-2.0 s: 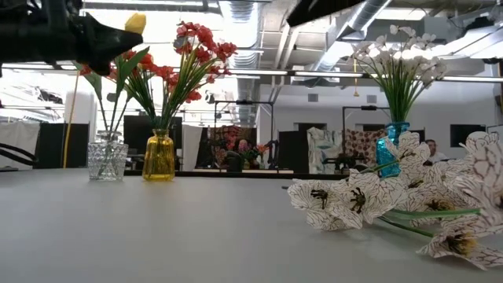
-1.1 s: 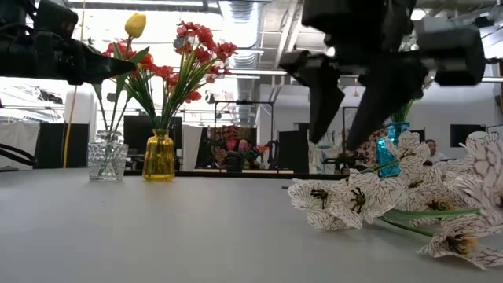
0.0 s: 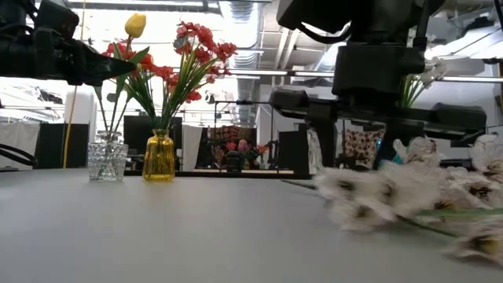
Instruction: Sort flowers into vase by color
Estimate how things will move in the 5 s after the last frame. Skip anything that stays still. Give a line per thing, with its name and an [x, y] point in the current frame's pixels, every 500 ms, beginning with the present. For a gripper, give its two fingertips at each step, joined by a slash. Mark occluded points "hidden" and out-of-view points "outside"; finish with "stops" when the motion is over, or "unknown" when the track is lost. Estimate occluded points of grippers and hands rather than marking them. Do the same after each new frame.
white flower bunch: [423, 198] [279, 184] [248, 53] hidden hidden [364, 2] [371, 8] [366, 7] [366, 3] [385, 8] [389, 24]
robot's right gripper: [371, 212]/[332, 203] [347, 199]/[342, 197] [316, 112]/[313, 112] outside outside outside [377, 25]/[378, 25] [373, 29]/[374, 29] outside outside [385, 22]/[386, 22]

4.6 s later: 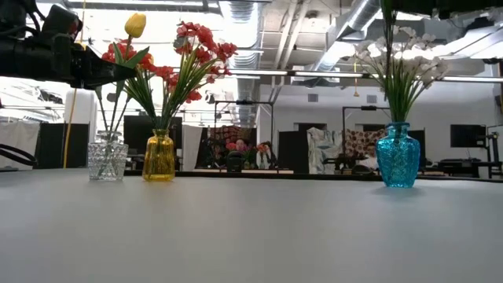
white flower bunch: [390, 9] [389, 28] [389, 46] [389, 57] [390, 60] [391, 62] [391, 62] [392, 66] [392, 67] [395, 70] [397, 71]
robot's right gripper: [385, 2]/[385, 3] [385, 24]/[386, 24] [383, 57]/[383, 57] [383, 69]/[384, 69] [384, 73]/[385, 73] [383, 75]/[390, 73] [383, 74]/[393, 73] [389, 81]/[398, 81] [386, 80]/[394, 80] [399, 88]/[405, 87] [396, 92]/[402, 91]

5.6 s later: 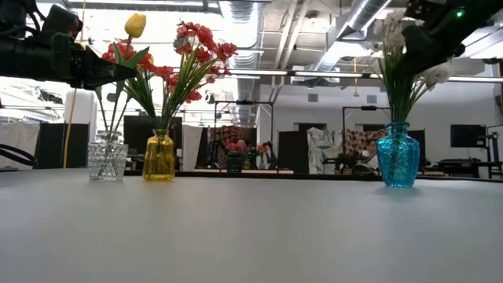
robot's left gripper: [135, 74]/[135, 74] [135, 74]/[135, 74] [135, 74]/[135, 74] [135, 74]/[135, 74] [135, 74]/[135, 74] [135, 74]/[135, 74] [135, 74]/[135, 74] [135, 68]/[135, 68] [139, 42]/[139, 42] [176, 41]/[176, 41] [202, 29]/[202, 29]
robot's right gripper: [392, 79]/[401, 79] [388, 65]/[400, 67] [386, 77]/[399, 77] [388, 77]/[400, 77] [388, 78]/[400, 78] [390, 59]/[396, 62] [398, 75]/[405, 75] [396, 83]/[404, 84] [396, 83]/[404, 84] [396, 83]/[404, 84] [390, 66]/[399, 71]

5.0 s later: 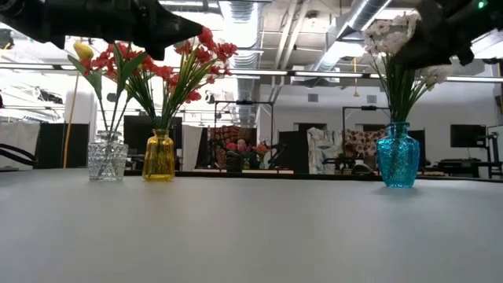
yellow tulip: [123, 79] [123, 79] [123, 79] [123, 79] [119, 78] [107, 77] [103, 76] [102, 76] [100, 76] [97, 76] [94, 77]
robot's left gripper: [202, 29]/[202, 29] [202, 30]/[202, 30] [202, 30]/[202, 30] [202, 30]/[202, 30] [190, 15]/[190, 15] [164, 18]/[164, 18] [154, 34]/[154, 34] [150, 37]/[150, 37] [150, 34]/[150, 34] [146, 28]/[146, 28] [126, 32]/[126, 32]
robot's right gripper: [390, 66]/[399, 71] [397, 33]/[402, 43] [405, 13]/[410, 24] outside outside outside outside outside [451, 17]/[450, 18] [380, 88]/[380, 88] [382, 87]/[382, 87]

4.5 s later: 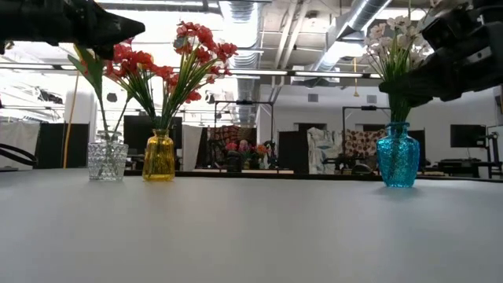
robot's left gripper: [146, 28]/[146, 28] [126, 32]/[126, 32] [133, 55]/[133, 55] [132, 65]/[132, 65] stops
robot's right gripper: [380, 88]/[380, 88] [382, 87]/[382, 87] [394, 87]/[394, 88] [393, 94]/[393, 94] [396, 91]/[396, 92] [394, 78]/[393, 78] [391, 82]/[391, 82] stops

